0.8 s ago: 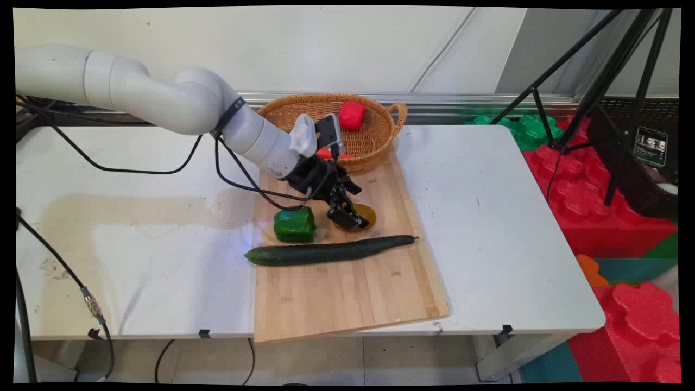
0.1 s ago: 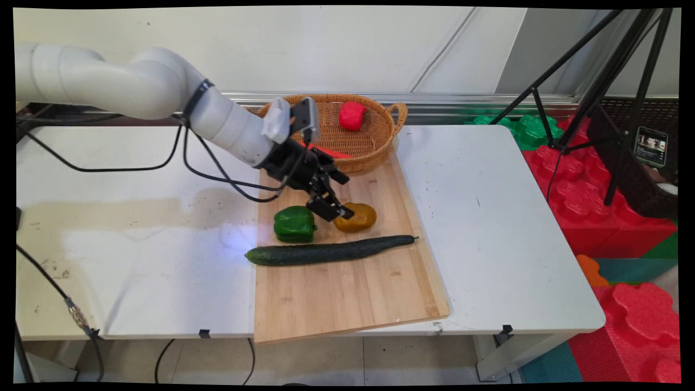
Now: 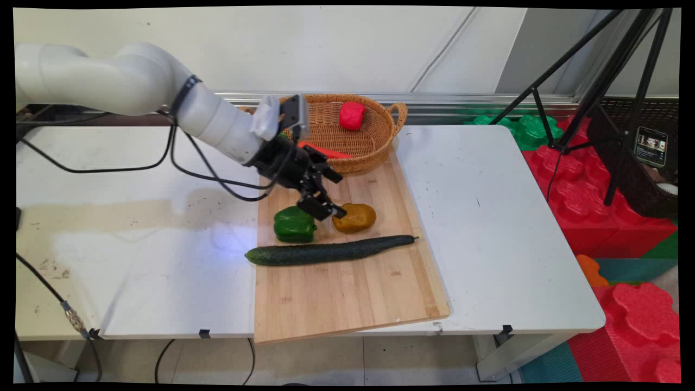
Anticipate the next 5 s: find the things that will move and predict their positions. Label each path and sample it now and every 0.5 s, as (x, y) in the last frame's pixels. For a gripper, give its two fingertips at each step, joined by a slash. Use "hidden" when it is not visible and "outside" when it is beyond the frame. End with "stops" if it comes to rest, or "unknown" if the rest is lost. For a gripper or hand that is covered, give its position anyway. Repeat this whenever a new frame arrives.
long dark green cucumber: (329, 252) (329, 252) (329, 252) (329, 252) (329, 252) (329, 252) (329, 252) (329, 254) (330, 248) (329, 239) (323, 208)
black two-finger gripper: (344, 214)/(340, 179) (318, 218)/(319, 180) (290, 230)/(295, 190) (270, 250)/(277, 209) (267, 265)/(273, 224) (270, 278)/(275, 237) (280, 278)/(282, 238) (289, 269)/(291, 249) (287, 262)/(288, 243) (282, 254)/(283, 233) (270, 224)/(272, 204)

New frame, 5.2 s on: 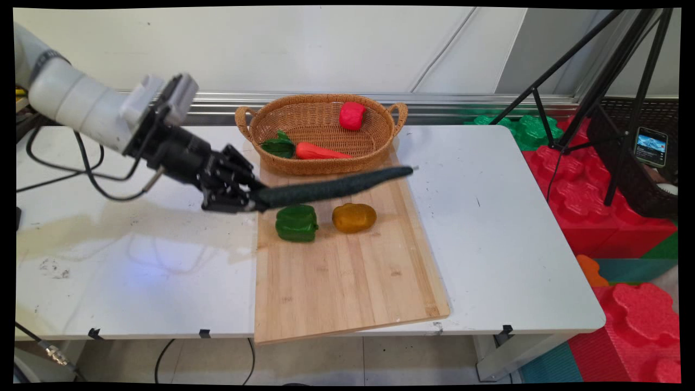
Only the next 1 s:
long dark green cucumber: (319, 191) (314, 140) (317, 116)
black two-finger gripper: (265, 207)/(268, 189) (264, 161)/(265, 143) (273, 135)/(273, 118)

